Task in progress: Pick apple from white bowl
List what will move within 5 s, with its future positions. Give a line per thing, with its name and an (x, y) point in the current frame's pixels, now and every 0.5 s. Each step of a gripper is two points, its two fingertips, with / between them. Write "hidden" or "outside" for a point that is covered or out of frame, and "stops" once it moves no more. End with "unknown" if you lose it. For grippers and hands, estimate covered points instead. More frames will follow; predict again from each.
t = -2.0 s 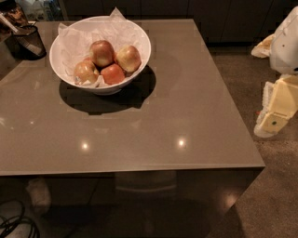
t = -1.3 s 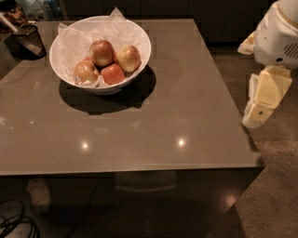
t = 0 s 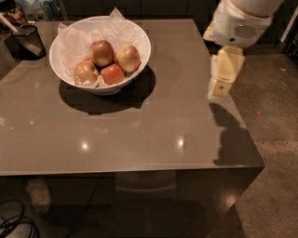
robot gripper: (214, 97)/(205, 37) (194, 84)/(185, 26) (182, 75)/(173, 18) (167, 63)/(157, 12) (151, 51)/(145, 13) (143, 52)/(138, 15) (136, 54)/(126, 5) (131, 56)/(123, 14) (128, 58)/(121, 19) (126, 60)/(121, 22) (124, 61)/(121, 30)

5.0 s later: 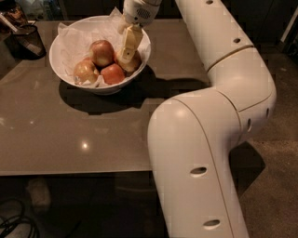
yellow-red apple: (129, 59) (129, 59) (129, 59) (129, 59) (129, 59) (129, 59) (129, 59) (128, 58) (127, 56) (126, 52) (126, 47)
robot gripper: (124, 61)/(121, 30) (125, 65)/(123, 33) (127, 68)/(126, 37) (127, 70)/(126, 40) (126, 71)/(124, 43) (125, 72)/(124, 46) (124, 70)/(125, 48) (124, 69)/(124, 47) (122, 66)/(122, 45) (121, 61)/(122, 40) (121, 58)/(121, 35)

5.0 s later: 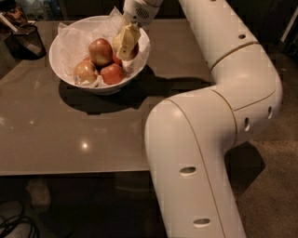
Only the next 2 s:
yellow-red apple: (126, 47) (129, 40) (124, 36) (117, 36) (111, 39)
robot gripper: (121, 58)/(121, 35) (125, 50)/(123, 27) (121, 48)/(118, 23) (114, 50)/(111, 22) (108, 54)/(105, 23)

